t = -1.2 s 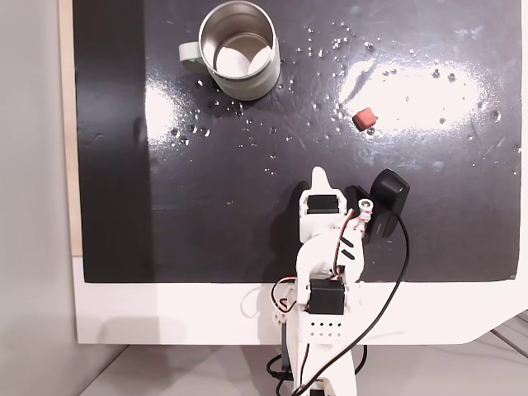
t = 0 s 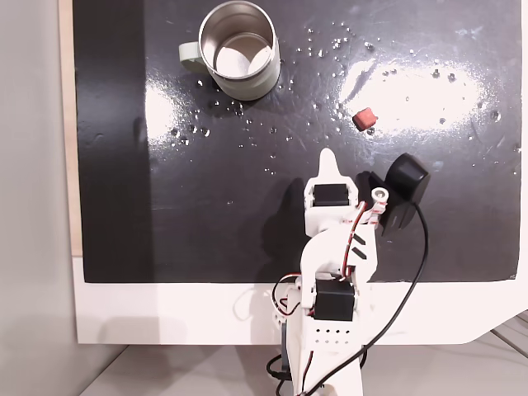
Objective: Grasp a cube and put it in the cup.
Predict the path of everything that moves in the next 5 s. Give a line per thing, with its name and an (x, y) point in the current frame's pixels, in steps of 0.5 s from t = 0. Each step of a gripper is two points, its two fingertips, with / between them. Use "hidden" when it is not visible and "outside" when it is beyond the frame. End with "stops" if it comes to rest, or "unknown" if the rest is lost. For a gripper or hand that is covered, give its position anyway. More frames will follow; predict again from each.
white robot gripper: (327, 150)/(327, 153) (360, 128)/(357, 132) (370, 122)/(366, 128) (380, 117)/(369, 133) (386, 111)/(368, 135) (385, 107)/(364, 134) (383, 105)/(363, 131) (380, 105)/(361, 128) (374, 108)/(361, 126) (370, 112)/(361, 126) (370, 107)/(361, 122)

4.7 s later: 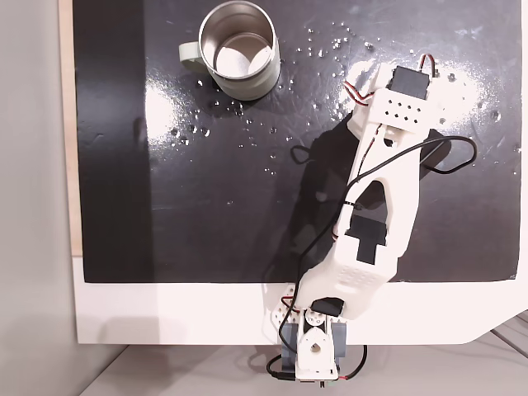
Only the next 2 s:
white robot gripper: (370, 112)/(361, 126) (370, 104)/(361, 119) (366, 86)/(356, 101) (318, 64)/(310, 80) (269, 42)/(264, 58)

